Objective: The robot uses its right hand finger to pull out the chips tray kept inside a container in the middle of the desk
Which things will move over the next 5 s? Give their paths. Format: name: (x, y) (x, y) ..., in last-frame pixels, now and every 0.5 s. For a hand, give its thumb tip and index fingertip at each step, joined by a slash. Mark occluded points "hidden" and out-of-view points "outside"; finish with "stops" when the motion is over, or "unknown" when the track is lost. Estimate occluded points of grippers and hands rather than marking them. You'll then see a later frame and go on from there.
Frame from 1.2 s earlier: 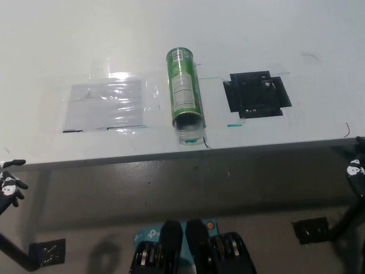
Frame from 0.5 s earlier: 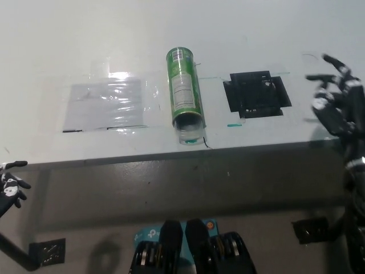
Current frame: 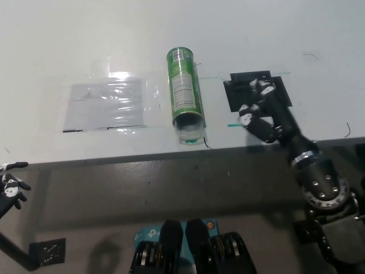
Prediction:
clear plastic chips tray: (186, 104) (186, 104) (186, 104) (186, 104) (186, 106) (186, 107) (187, 115) (186, 123) stops
left robot hand: (8, 175)/(28, 164) (9, 175)/(29, 165) (9, 174)/(29, 164) (7, 170)/(27, 160) (3, 167)/(23, 157) (1, 166)/(21, 156) (1, 165)/(21, 155) stops
right robot hand: (244, 106)/(253, 82) (214, 87)/(197, 74) (200, 110)/(181, 103) (202, 127)/(184, 119) (201, 142)/(183, 130) (196, 149)/(178, 134) (208, 162)/(191, 146) (219, 178)/(202, 159) (217, 184)/(200, 164) (220, 175)/(203, 156) (222, 171)/(206, 152)

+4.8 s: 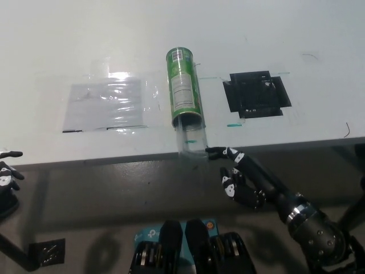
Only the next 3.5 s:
left robot hand: (2, 163)/(22, 154) (2, 163)/(22, 154) (1, 170)/(22, 161) (1, 172)/(21, 162) (0, 174)/(19, 164) (10, 179)/(30, 168) (10, 174)/(30, 164) (9, 174)/(30, 164)
right robot hand: (222, 168)/(206, 150) (222, 174)/(205, 155) (258, 158)/(242, 135) (322, 127)/(311, 103) (342, 131)/(339, 108) (359, 145)/(360, 126) (358, 149)/(357, 138) (358, 148)/(356, 138)

